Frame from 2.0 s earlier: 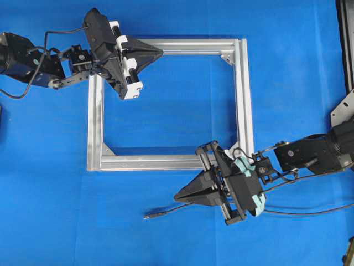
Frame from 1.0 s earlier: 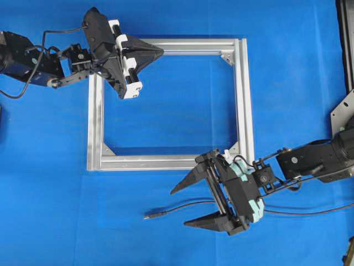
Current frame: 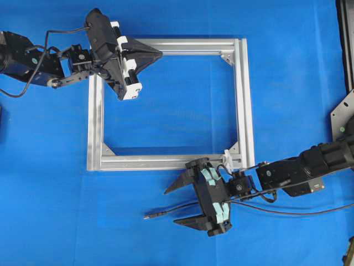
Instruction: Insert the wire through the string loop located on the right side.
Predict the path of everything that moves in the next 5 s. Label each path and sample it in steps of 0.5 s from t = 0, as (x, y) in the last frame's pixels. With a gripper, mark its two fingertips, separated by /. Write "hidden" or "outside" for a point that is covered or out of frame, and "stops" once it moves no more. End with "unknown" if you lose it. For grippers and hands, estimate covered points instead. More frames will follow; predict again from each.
black wire with plug: (249, 208) (249, 207) (249, 207) (249, 206) (249, 206) (249, 206) (249, 206) (251, 205) (265, 199) (285, 187) (296, 176)
robot's right gripper: (173, 224)/(166, 194) (171, 210)/(171, 209) (171, 212)/(171, 211) (174, 214)/(174, 212) (174, 214)/(174, 212) (174, 213)/(174, 212) (174, 213)/(174, 212) (175, 214)/(175, 213) (203, 210)/(203, 209) (256, 191)/(255, 190) (271, 186)/(271, 185)

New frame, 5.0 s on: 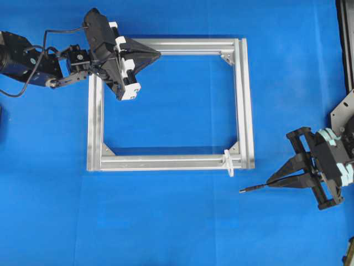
black wire with plug: (296, 176) (294, 165) (293, 154) (293, 154) (293, 154) (293, 154) (290, 156) (281, 163) (278, 166) stops
robot's left gripper: (158, 58)/(159, 60) (158, 58)/(159, 60) (158, 58)/(159, 60) (158, 58)/(159, 60) (158, 59)/(159, 61) (158, 59)/(159, 61) (158, 59)/(159, 62) (158, 60)/(159, 62) (159, 61)/(160, 64) (161, 102)/(162, 105) (149, 175)/(149, 178)
robot's right gripper: (271, 186)/(271, 185) (267, 170)/(267, 169) (264, 160)/(264, 159) (264, 159)/(264, 158) (264, 160)/(264, 159) (264, 159)/(264, 158) (260, 160)/(260, 159) (238, 165)/(237, 164) (232, 166)/(232, 165) stops

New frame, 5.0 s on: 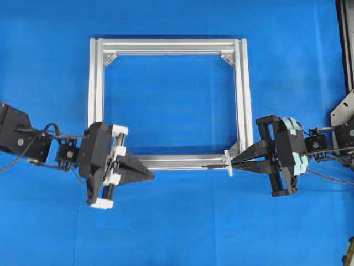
robot's left gripper: (149, 175)/(149, 177) (167, 172)/(166, 175) (212, 167)/(212, 170) (216, 167)/(216, 170) (217, 153)/(214, 192) (213, 156)/(211, 192) (213, 156)/(211, 192) (213, 156)/(211, 192) (213, 166)/(212, 182) (213, 170)/(212, 175) (215, 170)/(215, 176)
robot's right gripper: (232, 166)/(232, 165) (232, 166)/(232, 165) (232, 166)/(232, 165) (232, 166)/(232, 165) (231, 166)/(231, 165) (230, 167)/(230, 166) (230, 167)/(230, 166) (230, 167)/(230, 166) (230, 167)/(230, 166) (231, 168)/(230, 167) (237, 175)/(234, 158)

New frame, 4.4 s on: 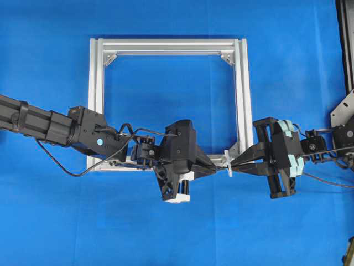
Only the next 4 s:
black wire with plug: (277, 167) (274, 168) (271, 169) (256, 171) (231, 172) (222, 170) (223, 168) stops
robot's left gripper: (213, 170)/(212, 175) (215, 170)/(215, 176) (216, 170)/(215, 176) (173, 161)/(172, 167) (111, 154)/(110, 160) (93, 157)/(92, 162) (92, 152)/(89, 167) (92, 142)/(86, 174) (96, 141)/(89, 175)
robot's right gripper: (231, 168)/(230, 167) (235, 171)/(233, 162) (240, 181)/(236, 151) (241, 181)/(236, 151) (240, 182)/(235, 152) (240, 182)/(235, 152) (239, 182)/(235, 152) (239, 182)/(234, 152) (244, 183)/(237, 151)

